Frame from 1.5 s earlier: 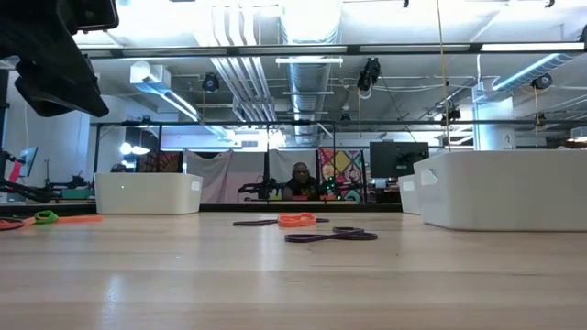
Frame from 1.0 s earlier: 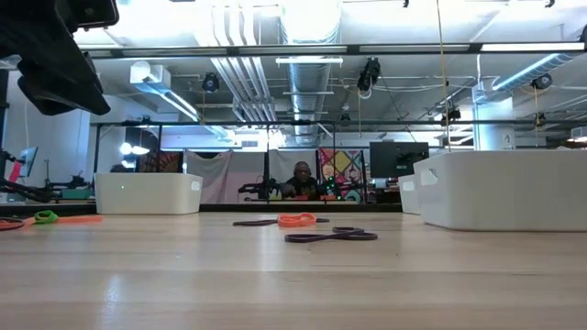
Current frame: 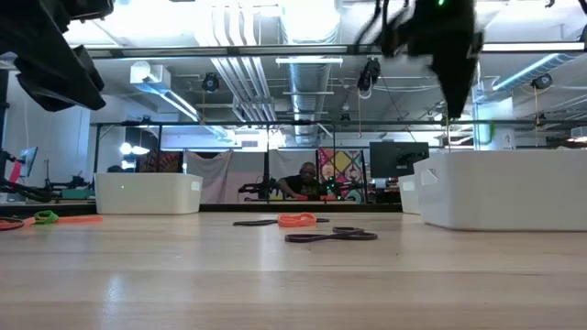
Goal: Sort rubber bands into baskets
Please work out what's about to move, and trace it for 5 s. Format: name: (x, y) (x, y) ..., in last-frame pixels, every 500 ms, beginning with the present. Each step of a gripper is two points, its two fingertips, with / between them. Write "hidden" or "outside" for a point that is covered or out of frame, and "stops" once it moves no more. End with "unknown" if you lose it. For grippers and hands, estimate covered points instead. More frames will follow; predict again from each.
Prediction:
orange rubber band: hidden hidden hidden hidden hidden hidden hidden hidden (425, 209) (368, 218) (293, 230)
robot's left gripper: (94, 102)/(76, 78) (63, 113)/(42, 92) (118, 100)/(104, 87) (153, 86)/(142, 76) (137, 88)/(126, 76) (137, 92)/(128, 79) (138, 87)/(128, 72) (135, 86)/(125, 70) (137, 81)/(127, 63) (129, 82)/(117, 63) (131, 82)/(120, 64)
robot's right gripper: (458, 116)/(458, 116) (493, 180)/(494, 179) (462, 93)/(480, 96) outside outside outside outside outside (489, 141)/(489, 141) (329, 166)/(330, 167) (541, 166)/(538, 187)

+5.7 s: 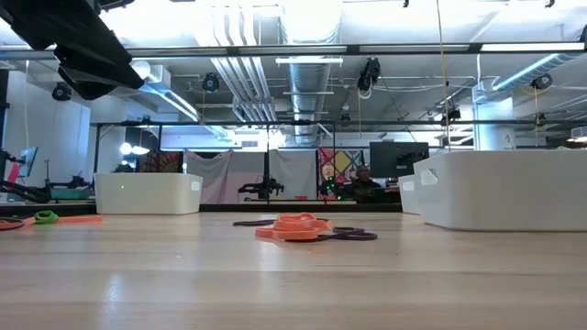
green rubber band: hidden hidden hidden hidden hidden hidden hidden hidden hidden (128, 155) (330, 195)
robot's left gripper: (137, 81)/(127, 64) (138, 79)/(129, 62) (139, 79)/(130, 62) (131, 82)/(121, 64) (70, 93)/(53, 70) outside outside outside outside (180, 101)/(180, 101) (353, 146)/(353, 146)
robot's right gripper: outside outside outside (487, 105)/(487, 106) (497, 189)/(501, 189) (419, 94)/(439, 103) (389, 6)/(407, 27) (392, 0)/(406, 18) outside/(425, 6) outside outside/(500, 0)

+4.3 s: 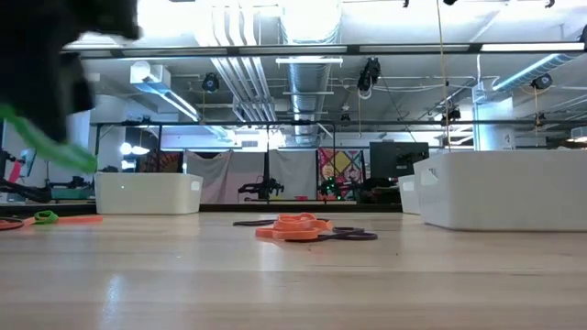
green rubber band: (48, 139) (249, 179) (450, 218) (472, 219) (469, 214) (496, 190) (470, 99) hidden hidden hidden hidden
robot's left gripper: (67, 138)/(67, 138) (280, 112)/(280, 112) (460, 176)/(460, 176) (467, 179)/(467, 179) (454, 182)/(457, 180) (245, 188)/(241, 184) (50, 201)/(24, 204) outside outside outside outside
robot's right gripper: outside/(447, 0) outside outside/(561, 131) (535, 253)/(488, 238) (491, 270)/(486, 267) (505, 168)/(504, 168) (467, 124)/(467, 124) (479, 188)/(484, 189) (418, 108)/(438, 120) (387, 63)/(405, 78) (358, 28)/(371, 49)

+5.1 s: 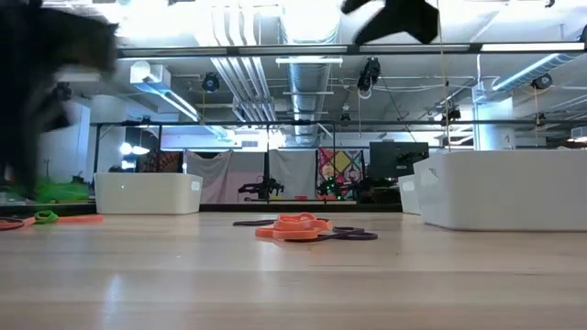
green rubber band: (50, 192) (119, 215) (189, 238) (259, 261) (320, 200) (382, 140) (444, 79) (492, 147) hidden hidden hidden
robot's left gripper: (46, 183)/(46, 183) (275, 196)/(275, 196) (292, 229)/(288, 226) (140, 199)/(94, 184) outside outside outside outside (8, 193)/(13, 192) (54, 194)/(66, 193) (48, 220)/(55, 222)
robot's right gripper: (345, 18)/(356, 42) (393, 85)/(376, 111) (369, 198)/(352, 204) (291, 269)/(295, 259) (187, 274)/(217, 255) (222, 225)/(223, 225) (426, 84)/(426, 84) (481, 166)/(481, 166) (472, 165)/(490, 170) (431, 93)/(449, 104) (414, 55)/(431, 69)

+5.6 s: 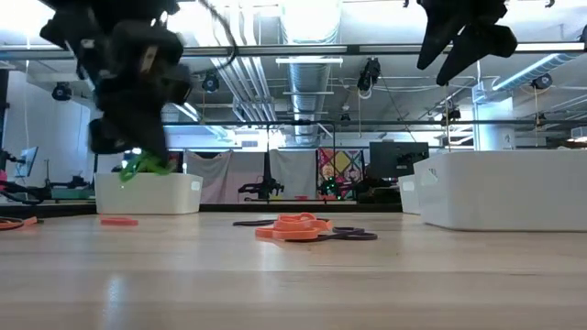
green rubber band: (146, 167) (220, 90) hidden hidden hidden (229, 212) (229, 217) (229, 218) (228, 219) (224, 219) (217, 219)
robot's left gripper: (170, 161)/(170, 161) (260, 70)/(260, 70) outside (287, 85)/(287, 85) (238, 157)/(238, 157) (229, 192)/(237, 183) (192, 168)/(202, 145) (126, 158)/(126, 140) (118, 161)/(119, 143) (115, 163)/(116, 145) (110, 169)/(110, 154)
robot's right gripper: (421, 69)/(437, 81) outside/(406, 24) outside outside outside/(337, 17) (289, 40)/(304, 64) (234, 142)/(253, 147) (221, 200)/(233, 198) (214, 213)/(224, 212) (218, 206)/(231, 204) (214, 220)/(226, 221)

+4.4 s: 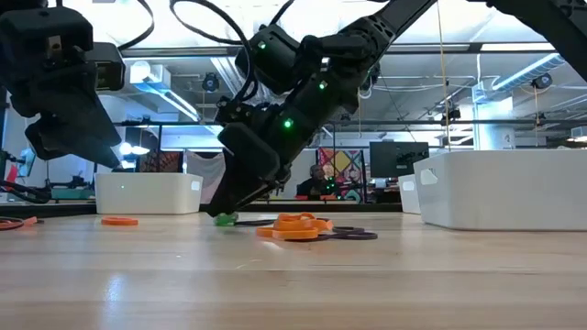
green rubber band: (226, 219) (218, 219) (211, 219) (316, 187) (421, 156) (484, 137) hidden hidden hidden hidden hidden
green rubber band: hidden hidden hidden hidden hidden hidden hidden hidden hidden (39, 142) (78, 160)
orange rubber band: hidden hidden hidden hidden hidden hidden hidden hidden hidden (44, 193) (59, 203)
robot's left gripper: (115, 163)/(116, 145) (111, 168)/(112, 152) (110, 169)/(110, 154) (111, 158)/(112, 139) (20, 146)/outside outside outside outside outside outside (172, 115)/(172, 115)
robot's right gripper: (217, 210)/(230, 208) (213, 216)/(226, 217) (213, 223)/(220, 222) (198, 158)/(198, 159) (406, 75)/(406, 75) (492, 172)/(493, 172) (474, 132)/(488, 135) (430, 44)/(442, 57) (429, 40)/(440, 53) (404, 21)/(413, 38) outside/(352, 18)

